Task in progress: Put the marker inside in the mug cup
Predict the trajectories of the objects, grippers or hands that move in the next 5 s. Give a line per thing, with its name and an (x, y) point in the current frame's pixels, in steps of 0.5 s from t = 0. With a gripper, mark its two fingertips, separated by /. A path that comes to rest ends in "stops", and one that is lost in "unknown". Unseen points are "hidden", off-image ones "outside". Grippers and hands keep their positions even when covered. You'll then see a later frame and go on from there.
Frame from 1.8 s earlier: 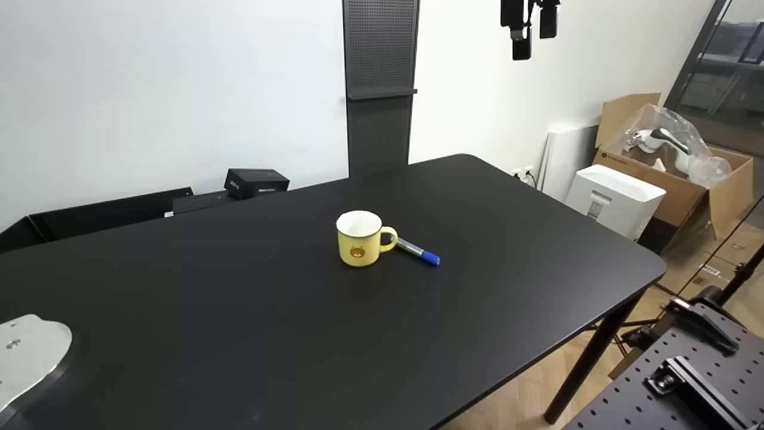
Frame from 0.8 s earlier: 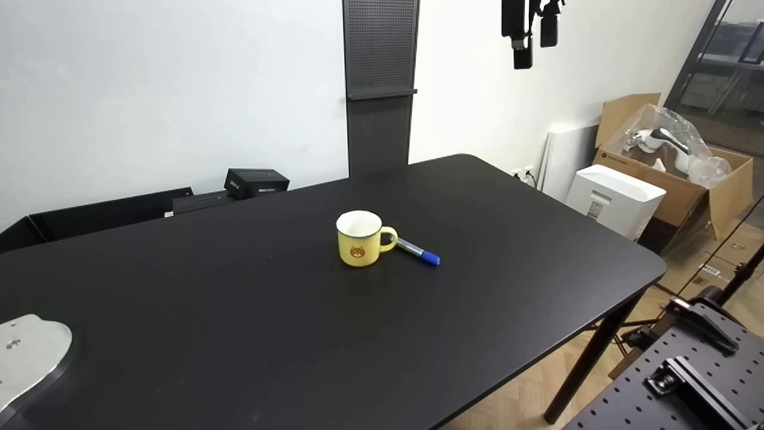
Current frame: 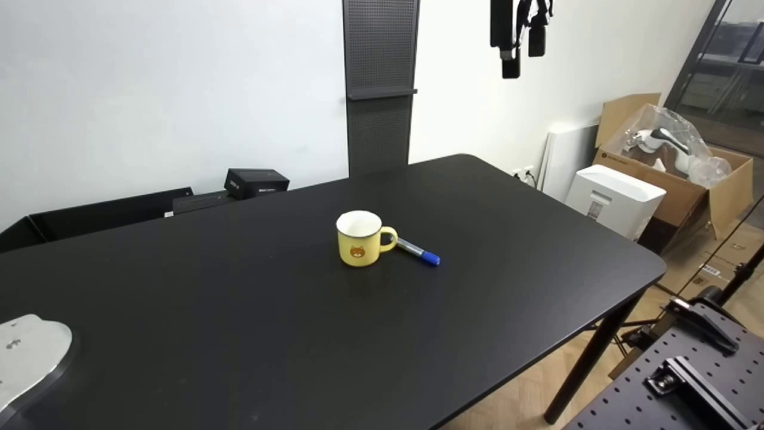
gripper: (535, 55)/(511, 76) (504, 69)/(479, 90) (457, 125)/(433, 147) (444, 161)/(419, 184) (441, 158)/(417, 181) (442, 188)/(419, 208) (438, 212)/(417, 231) (444, 220)/(425, 241) (434, 226)/(414, 247) (427, 232)/(404, 252) (421, 244)/(408, 255)

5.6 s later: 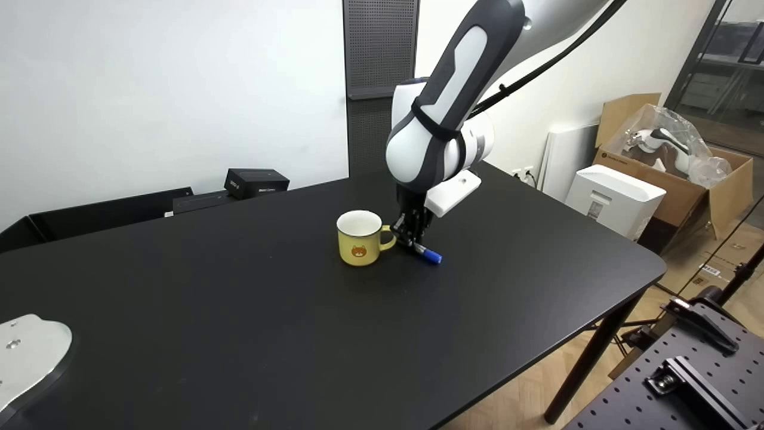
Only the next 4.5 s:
marker with blue cap: (415, 247) (430, 215) (429, 188) (400, 180) (388, 191) (399, 196) (401, 203) (403, 210) (390, 213) (373, 226)
gripper: (417, 246)/(411, 250) (431, 222)/(425, 226) (432, 185)/(427, 189) (396, 182)/(390, 186) (387, 196)/(381, 200) (399, 199)/(393, 204) (407, 205)/(402, 209) (405, 215)/(399, 220) (388, 217)/(383, 221) (386, 216)/(374, 225)

